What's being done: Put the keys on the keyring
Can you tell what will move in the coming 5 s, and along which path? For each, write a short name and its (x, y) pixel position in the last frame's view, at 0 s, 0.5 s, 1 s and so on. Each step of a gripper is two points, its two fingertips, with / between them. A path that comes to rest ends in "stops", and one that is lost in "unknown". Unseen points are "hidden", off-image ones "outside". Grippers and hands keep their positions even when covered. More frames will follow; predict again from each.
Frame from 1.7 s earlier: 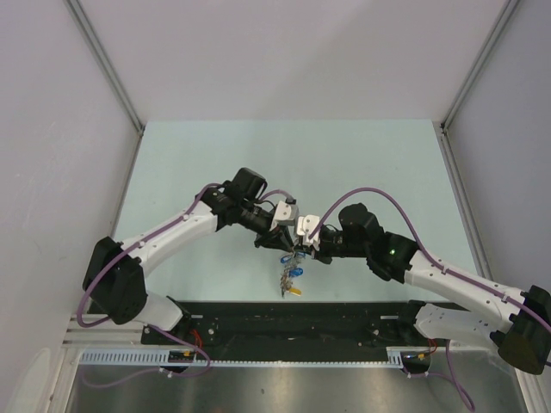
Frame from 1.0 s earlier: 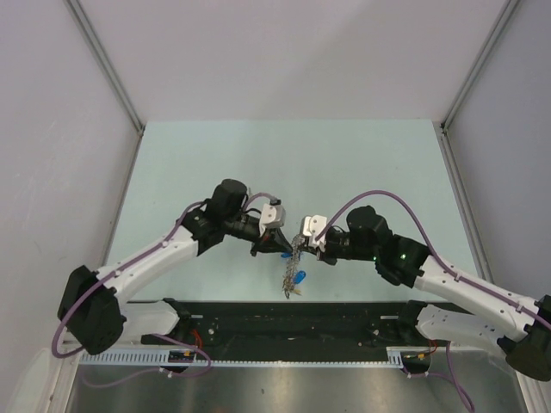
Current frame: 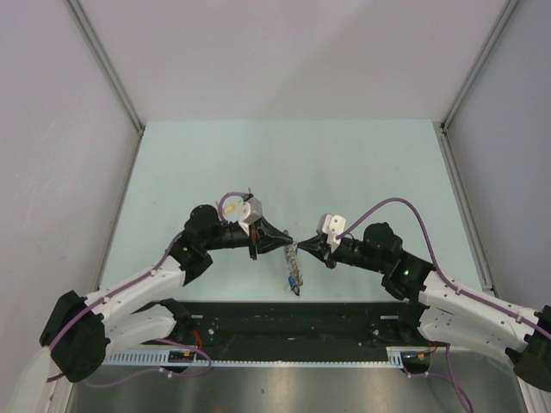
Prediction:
metal ring disc with tagged keys: (292, 262) (293, 267) stops
robot's left gripper: (293, 240)/(293, 240) (284, 234)/(288, 252) (292, 237)/(292, 251) (295, 249)/(294, 258) (297, 253)/(296, 257) (298, 256)/(297, 256) (298, 253)/(297, 258) (297, 254)/(296, 260) (298, 254)/(297, 258) stops

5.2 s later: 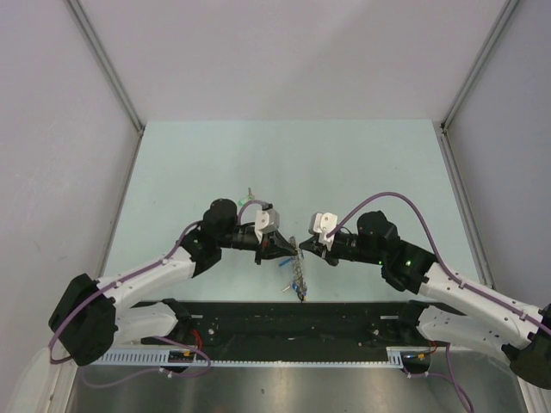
metal ring disc with tagged keys: (297, 268) (295, 263) (294, 258) (288, 252) (279, 247) (271, 246) (258, 244) (236, 244) (261, 247) (284, 246) (285, 246)
robot's left gripper: (297, 253)/(297, 253) (296, 247)/(296, 247) (295, 240)/(295, 240) (287, 236)/(287, 236) (277, 230)/(277, 230) (267, 229)/(267, 229) (251, 229)/(251, 229) (234, 227)/(234, 227) (283, 236)/(283, 236) (307, 227)/(313, 235) (229, 179)/(254, 178)
robot's right gripper: (299, 245)/(299, 245) (302, 250)/(302, 250) (306, 247)/(308, 242) (306, 248)/(321, 228) (308, 236)/(331, 219) (302, 225)/(326, 211) (303, 221)/(329, 207) (301, 222)/(325, 207) (317, 221)/(344, 208) (322, 226)/(349, 214) (339, 215)/(369, 209)

